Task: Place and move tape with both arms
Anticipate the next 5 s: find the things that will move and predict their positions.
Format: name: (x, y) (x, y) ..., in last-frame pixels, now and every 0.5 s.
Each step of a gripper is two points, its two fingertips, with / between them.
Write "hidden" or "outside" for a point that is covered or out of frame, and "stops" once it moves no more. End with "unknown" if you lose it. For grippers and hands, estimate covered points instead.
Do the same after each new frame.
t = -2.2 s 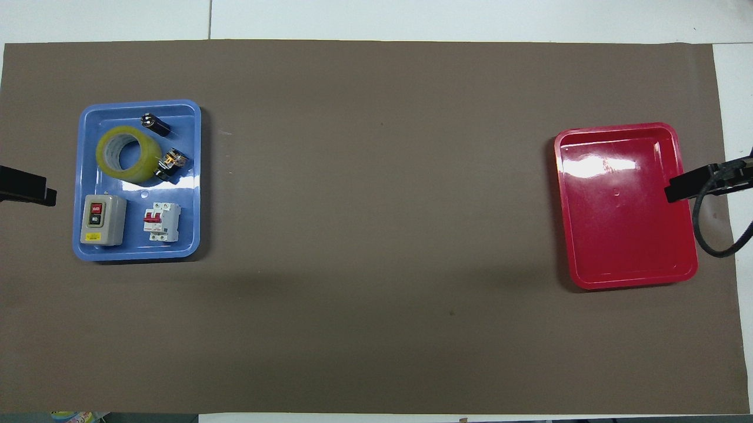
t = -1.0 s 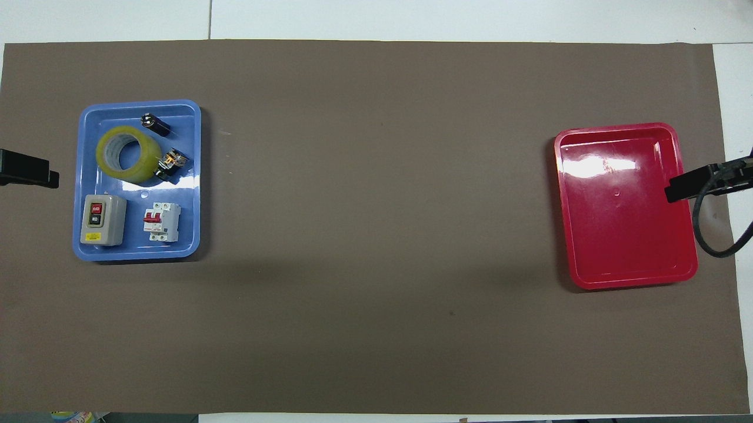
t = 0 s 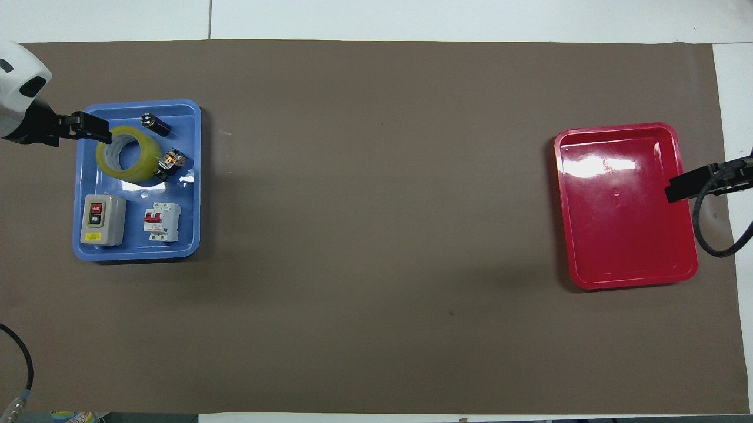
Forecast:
yellow tape roll: (128, 154) (128, 154) (128, 154) (128, 154) (128, 154) (128, 154) (128, 154) (121, 153) (101, 153) (230, 165) (343, 184)
robot's left gripper: (105, 137)/(55, 140) (94, 138)/(45, 142) (94, 138)/(45, 141) (110, 154)/(65, 157) (120, 155)/(79, 161) (130, 158)/(91, 167) (122, 165)/(104, 170) (109, 160)/(99, 163) (87, 160)/(76, 163) (230, 163)/(220, 166) (332, 192)/(322, 195)

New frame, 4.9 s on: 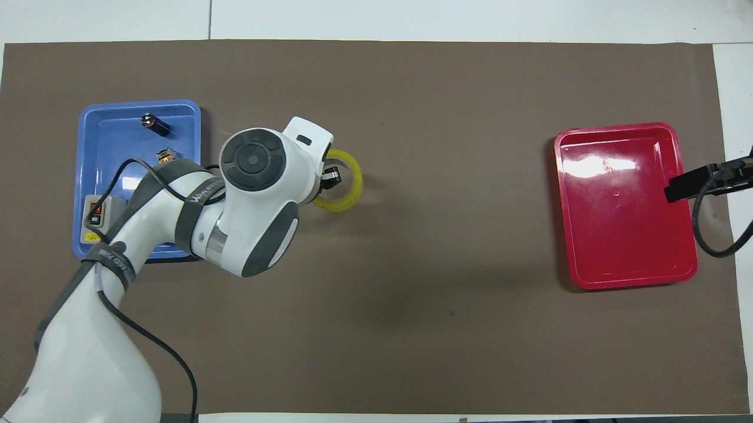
yellow tape roll: (334, 180) (381, 200) (381, 203) (381, 202) (381, 202) (381, 202) (381, 202) (398, 198) (490, 163) (603, 169) (626, 190)
robot's left gripper: (320, 188)/(310, 191) (363, 202)/(353, 205) (371, 200)/(344, 207) (285, 181)/(238, 191) (155, 177)/(102, 185) (62, 170)/outside (48, 186)/outside (49, 186)/outside stops
robot's right gripper: (741, 181)/(675, 193) (741, 181)/(675, 193) (740, 181)/(674, 193) (647, 171)/(585, 181) (468, 168)/(418, 174) (425, 190)/(385, 197) (424, 198)/(398, 202) (419, 198)/(410, 199) (535, 150)/(524, 153) (648, 161)/(638, 163) (667, 184)/(657, 186)

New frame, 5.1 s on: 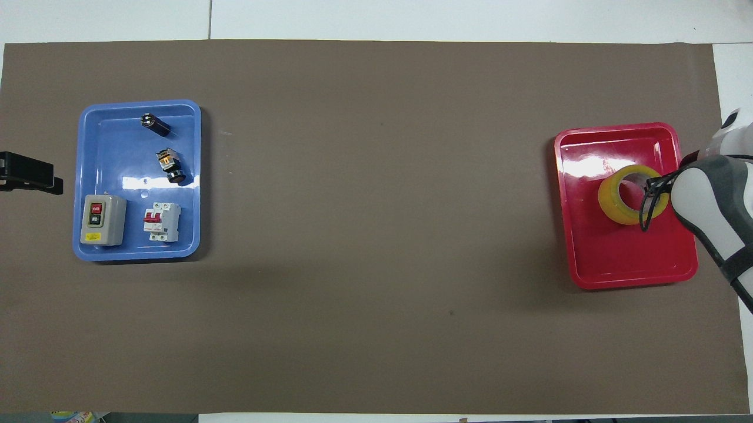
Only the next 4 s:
robot's right gripper: (664, 187)/(654, 189) (656, 192)/(640, 196) (706, 161)/(657, 174) outside/(695, 177) outside/(722, 208) outside/(728, 198) outside/(721, 195) outside/(708, 196) outside/(716, 193)

